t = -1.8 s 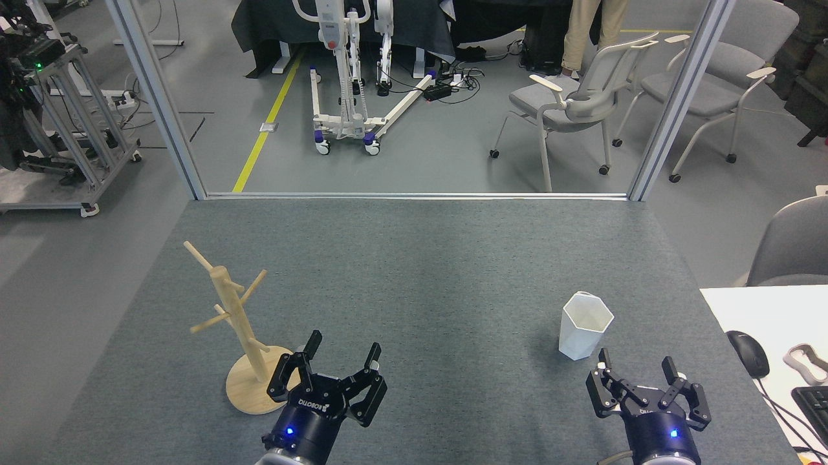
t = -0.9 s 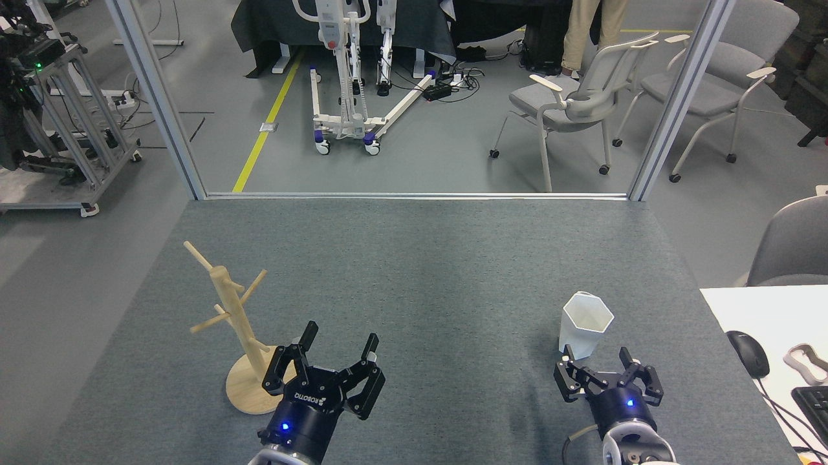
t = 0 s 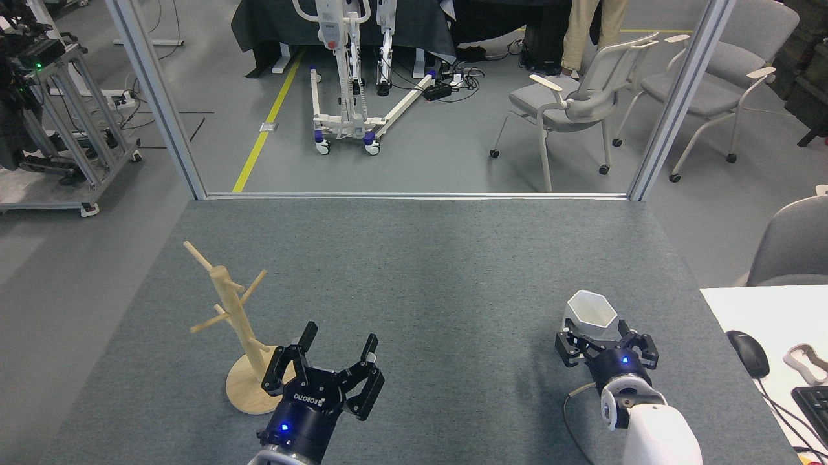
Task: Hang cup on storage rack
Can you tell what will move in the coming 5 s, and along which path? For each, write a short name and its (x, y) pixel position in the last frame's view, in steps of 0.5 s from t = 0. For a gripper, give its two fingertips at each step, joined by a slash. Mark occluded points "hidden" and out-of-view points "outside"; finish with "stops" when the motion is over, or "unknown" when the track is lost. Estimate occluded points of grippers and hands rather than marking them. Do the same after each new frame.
white hexagonal cup: (586, 324) (580, 323) (578, 322) (563, 311) (545, 299) (509, 285) (457, 278) (438, 284) (433, 288) (426, 289) (422, 290)
robot's left gripper: (319, 323)/(373, 335) (319, 323)/(374, 335) (323, 323)/(377, 336) (327, 324)/(381, 337) (346, 331)/(400, 349) (377, 350)/(429, 378) (407, 364)/(459, 396) (418, 372)/(473, 398) (405, 374)/(462, 393) (391, 363)/(450, 369) (372, 333)/(430, 333)
robot's right gripper: (621, 325)/(572, 325) (605, 311)/(558, 312) (585, 305)/(573, 306) (579, 283)/(570, 285) (538, 289)/(533, 291) (507, 261)/(504, 262) (455, 260)/(451, 260) (442, 262)/(438, 263) (436, 266)/(431, 267) (430, 269)/(425, 270) (425, 271)/(420, 271)

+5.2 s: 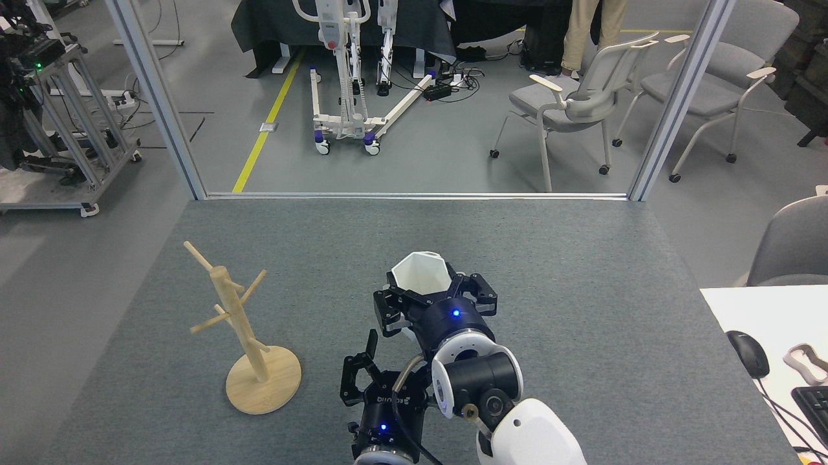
white hexagonal cup: (422, 291) (413, 293) (405, 296) (405, 298) (404, 294) (413, 292) (418, 293) (417, 298) (392, 319) (310, 346) (238, 357)
robot's left gripper: (377, 329)/(435, 331) (382, 322)/(440, 325) (383, 310)/(440, 313) (407, 294)/(416, 295) (420, 296)/(424, 296) (432, 290)/(437, 291) (432, 288)/(437, 289) (439, 286)/(444, 287) (413, 292)/(420, 294) (311, 320)/(322, 320) (227, 344)/(242, 340)
robot's right gripper: (424, 272)/(419, 273) (415, 273)/(410, 274) (407, 276)/(402, 276) (426, 280)/(382, 287) (428, 260)/(363, 270) (457, 189)/(383, 198) (613, 198)/(546, 200) (680, 300)/(620, 293) (669, 358)/(611, 350) (667, 356)/(608, 350) (660, 353)/(602, 347)

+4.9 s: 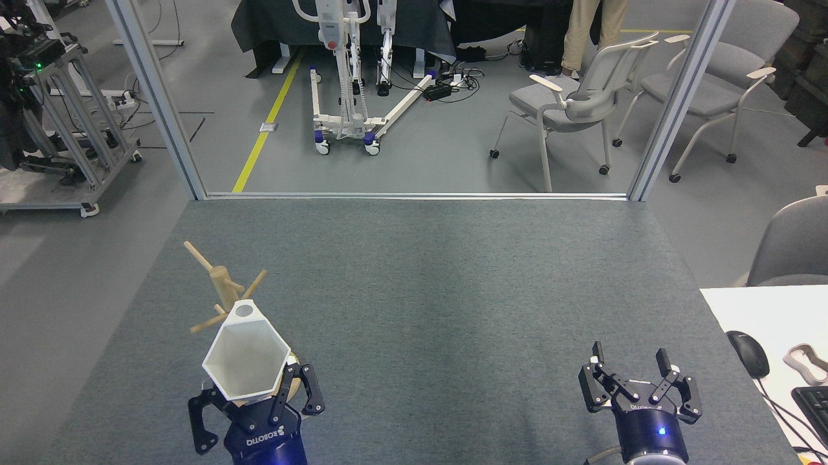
white hexagonal cup: (247, 355) (196, 364) (181, 364) (171, 365) (171, 362) (182, 359) (207, 354) (199, 348) (177, 355) (184, 356) (197, 355)
robot's left gripper: (235, 342)/(249, 338) (181, 359)/(203, 352) (166, 361)/(185, 354) (153, 365)/(171, 360) (151, 359)/(169, 354) (157, 356)/(175, 352) (196, 351)/(213, 348) (169, 344)/(187, 339) (157, 355)/(175, 350) (158, 356)/(177, 351) (176, 353)/(194, 349)

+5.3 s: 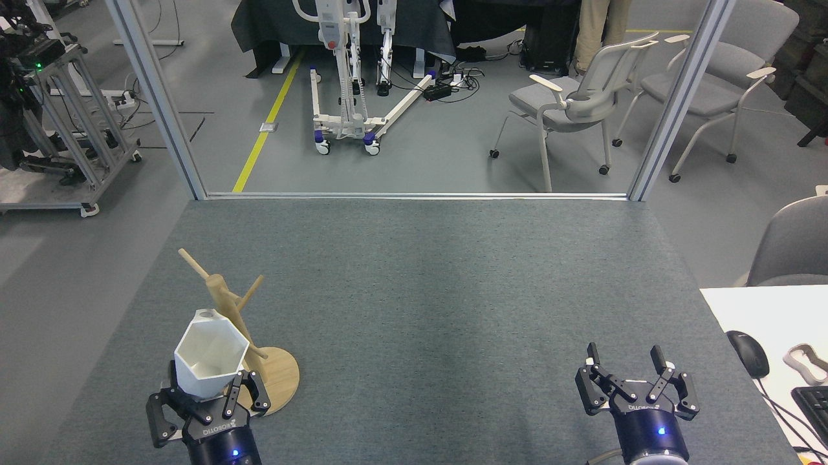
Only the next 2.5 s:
robot's left gripper: (183, 354)/(208, 349) (168, 361)/(233, 347) (196, 394)/(254, 386) (332, 389)/(384, 408) (401, 328)/(454, 342) (349, 305)/(400, 307)

